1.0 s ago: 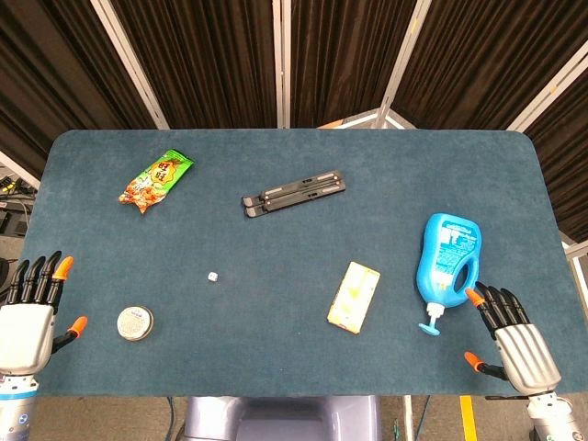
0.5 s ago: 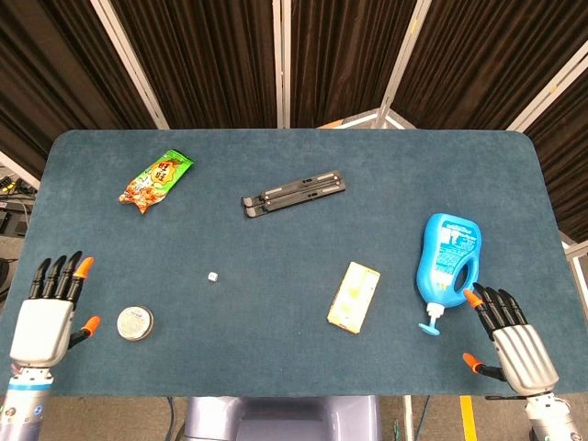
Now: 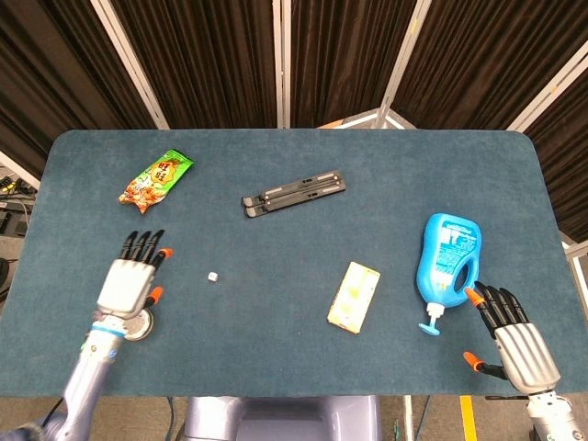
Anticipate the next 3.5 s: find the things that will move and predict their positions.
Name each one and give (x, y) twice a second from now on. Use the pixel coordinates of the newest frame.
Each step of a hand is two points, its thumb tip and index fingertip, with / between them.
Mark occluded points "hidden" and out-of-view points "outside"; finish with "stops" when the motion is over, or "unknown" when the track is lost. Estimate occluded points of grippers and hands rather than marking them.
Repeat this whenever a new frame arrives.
small white die: (212, 277) (212, 277) hidden hidden (237, 269) hidden (183, 250) (183, 250)
left robot hand: (160, 289)/(169, 251) (201, 282)/(210, 254) (215, 278)/(223, 260) (220, 277)/(229, 261) (236, 274)/(248, 253) (218, 279)/(234, 237) (143, 296)/(145, 241) (84, 324)/(73, 266)
right robot hand: (466, 354)/(467, 289) (472, 349)/(477, 285) (475, 348)/(482, 283) (477, 347)/(484, 281) (476, 348)/(484, 282) (475, 349)/(481, 284) (474, 350)/(479, 285) (470, 353)/(474, 289)

